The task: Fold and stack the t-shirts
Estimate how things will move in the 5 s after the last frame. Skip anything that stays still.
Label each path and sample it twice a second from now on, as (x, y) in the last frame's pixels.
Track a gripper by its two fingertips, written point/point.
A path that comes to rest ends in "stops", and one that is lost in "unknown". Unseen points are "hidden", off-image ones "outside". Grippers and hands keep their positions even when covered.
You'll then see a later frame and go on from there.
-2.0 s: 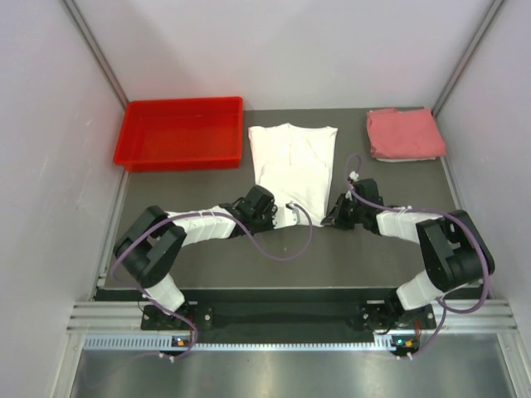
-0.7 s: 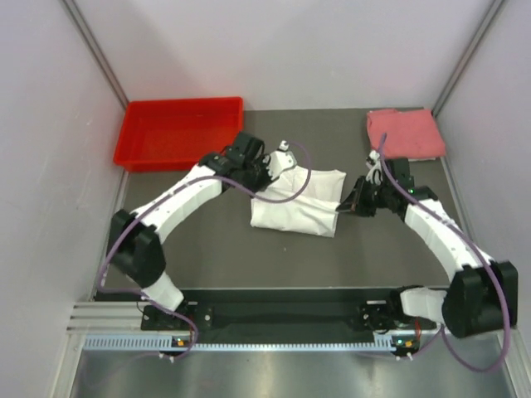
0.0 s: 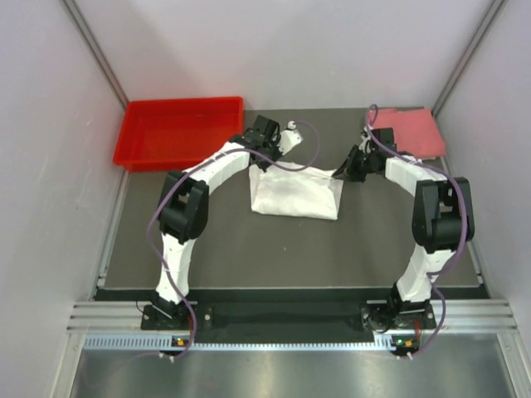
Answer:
white t-shirt: (295, 191) (295, 189) (295, 189) (295, 189) (295, 186) (299, 180) (299, 177) (299, 177) (299, 177) (307, 171) (340, 149)
robot's left gripper: (267, 163)/(267, 163) (242, 151)/(254, 161) (241, 169)/(257, 178) (252, 174)/(267, 180) (264, 172)/(270, 175) (270, 167)/(270, 168) (269, 167)/(270, 168) (260, 163)/(273, 168) (253, 158)/(271, 167) (250, 140)/(269, 151) (246, 147)/(264, 159)
robot's right gripper: (335, 177)/(335, 177) (340, 169)/(359, 181) (322, 181)/(343, 190) (320, 179)/(332, 184) (324, 178)/(325, 179) (314, 164)/(333, 171) (321, 164)/(321, 165) (320, 164)/(321, 164) (320, 165)/(320, 165) (328, 154)/(328, 154) (354, 122)/(355, 122)

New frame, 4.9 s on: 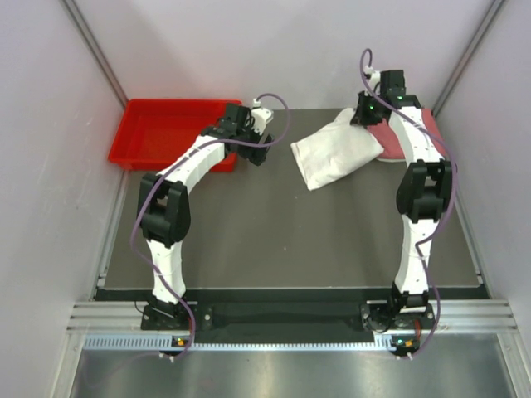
white t-shirt: (336, 151) (361, 136) (380, 127) (394, 123) (403, 123) (403, 126) (403, 128) stops
robot's left gripper: (246, 147)/(265, 159) (245, 148)/(263, 161) (244, 149)/(262, 162) (242, 149)/(260, 162) (239, 155)/(257, 169) (239, 158)/(256, 171) (239, 161)/(256, 175) (236, 169)/(252, 183) (237, 169)/(253, 184) (236, 171)/(252, 185) (236, 175)/(252, 189)
robot's right gripper: (352, 123)/(353, 123) (380, 106)/(380, 106) (397, 99)/(398, 99) (420, 93)/(421, 93) (428, 102)/(429, 102) (424, 107)/(452, 107) (386, 111)/(414, 105) (354, 120)/(373, 112) (369, 114)/(370, 114) (362, 110)/(363, 110) (343, 127)/(352, 122)

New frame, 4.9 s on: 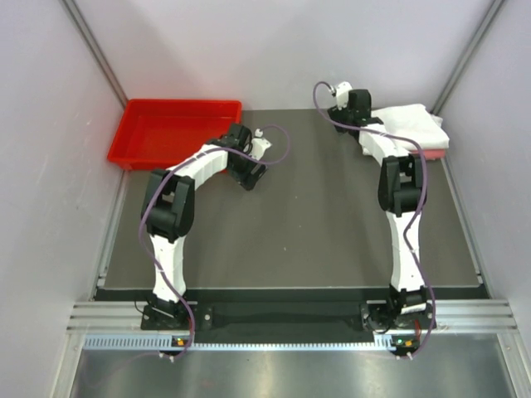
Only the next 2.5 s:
robot's left gripper: (236, 174)/(252, 188) (235, 175)/(251, 189) (234, 177)/(249, 190) (206, 181)/(228, 195) (171, 208)/(197, 213) (170, 208)/(195, 212)
robot's right gripper: (341, 125)/(356, 117) (367, 134)/(367, 134) (371, 142)/(371, 142) (365, 151)/(390, 154) (363, 196)/(389, 201) (364, 200)/(389, 205)

